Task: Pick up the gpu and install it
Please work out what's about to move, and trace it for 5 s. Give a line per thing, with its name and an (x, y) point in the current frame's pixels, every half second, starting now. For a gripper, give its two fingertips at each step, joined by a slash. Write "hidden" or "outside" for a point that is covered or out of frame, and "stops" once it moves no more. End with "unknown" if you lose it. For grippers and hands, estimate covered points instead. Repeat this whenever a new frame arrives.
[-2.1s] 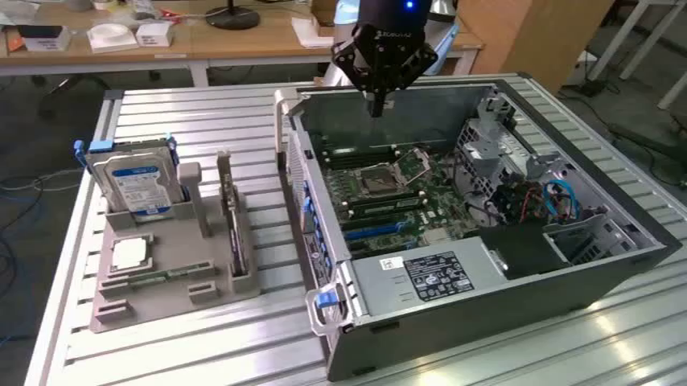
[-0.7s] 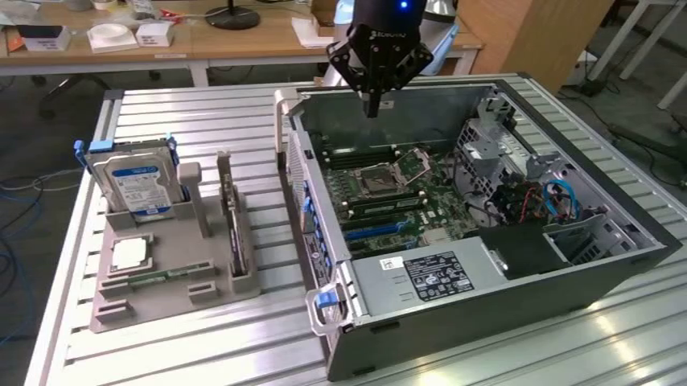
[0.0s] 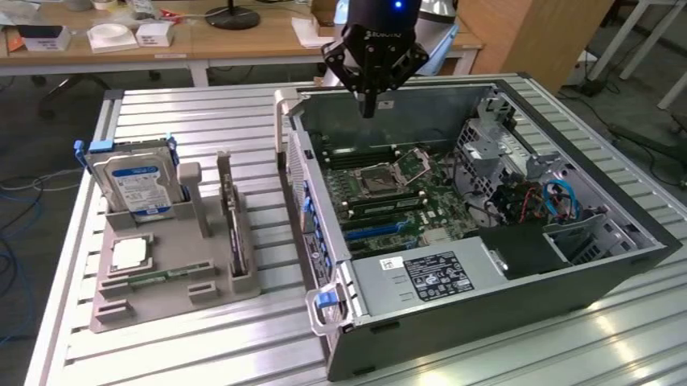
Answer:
gripper: (365, 117)/(365, 117) (361, 117)/(361, 117) (357, 117)/(357, 117) (354, 118)/(354, 118) (351, 118)/(351, 118) (347, 118)/(347, 118) (345, 119)/(345, 119) (342, 119)/(342, 119) (340, 119)/(339, 119) stops

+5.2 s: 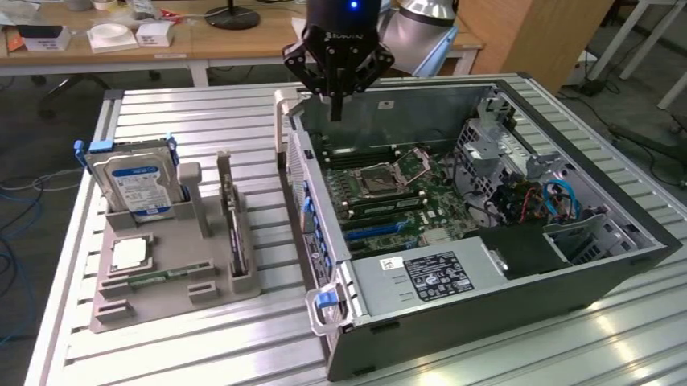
gripper: (333, 120)/(333, 120) (331, 121)/(331, 121) (328, 121)/(328, 121) (325, 121)/(325, 121) (323, 122)/(323, 122) (320, 122)/(320, 122) (318, 122)/(318, 122) (315, 123)/(315, 123) (312, 123)/(312, 123) (310, 123)/(309, 124) (307, 124)/(306, 124)

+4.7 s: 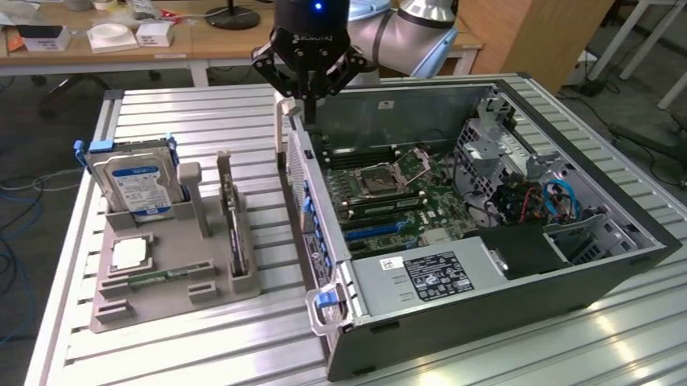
gripper: (308, 124)/(308, 124) (305, 124)/(305, 124) (302, 124)/(302, 124) (299, 125)/(299, 125) (296, 125)/(296, 125) (293, 126)/(293, 126) (290, 126)/(290, 126) (287, 127)/(287, 127) (283, 127)/(283, 127) (278, 127)/(278, 128) (273, 128)/(273, 128)

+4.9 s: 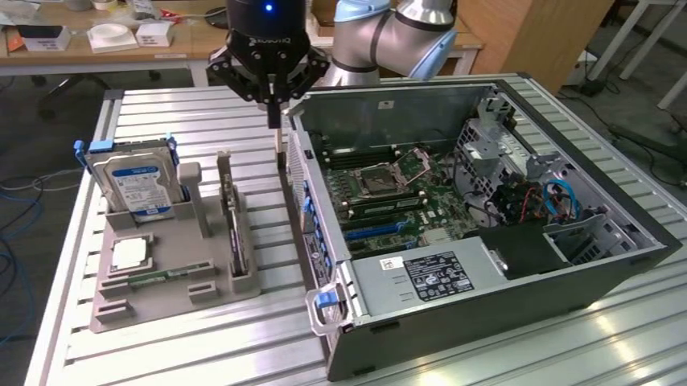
gripper: (274, 128)/(274, 128) (269, 129)/(269, 129) (265, 129)/(265, 129) (260, 130)/(260, 130) (255, 130)/(255, 130) (251, 131)/(251, 131) (247, 132)/(247, 132) (242, 133)/(242, 133) (236, 134)/(236, 134) (230, 135)/(230, 135) (224, 136)/(223, 136)

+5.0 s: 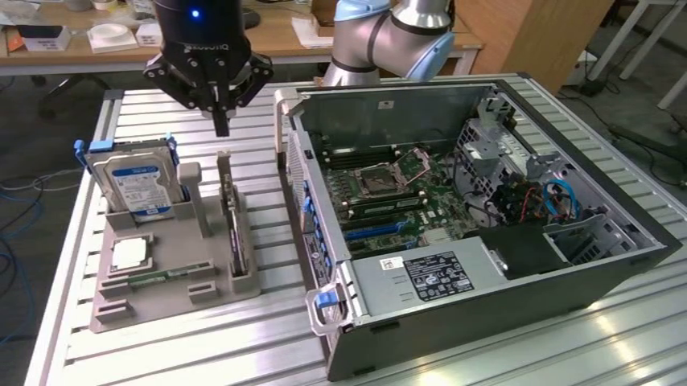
gripper: (224, 136)/(223, 136) (219, 137)/(219, 137) (216, 138)/(215, 138) (216, 138)/(215, 138) (216, 138)/(215, 138) (218, 138)/(213, 138) (226, 138)/(204, 139) (231, 137)/(199, 139) (231, 137)/(198, 140) stops

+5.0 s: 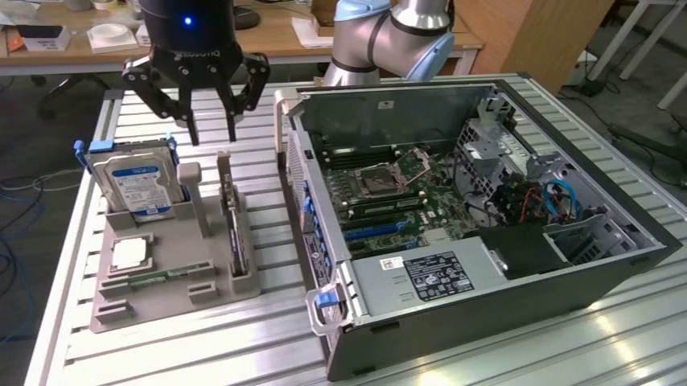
gripper: (231, 141)/(198, 145) (231, 144)/(198, 147) (232, 146)/(198, 149) (232, 150)/(199, 153) (233, 154)/(200, 158) (233, 158)/(201, 162) (234, 162)/(202, 166) (234, 165)/(202, 169) (235, 168)/(203, 172) (235, 171)/(204, 176) (236, 175)/(204, 179)

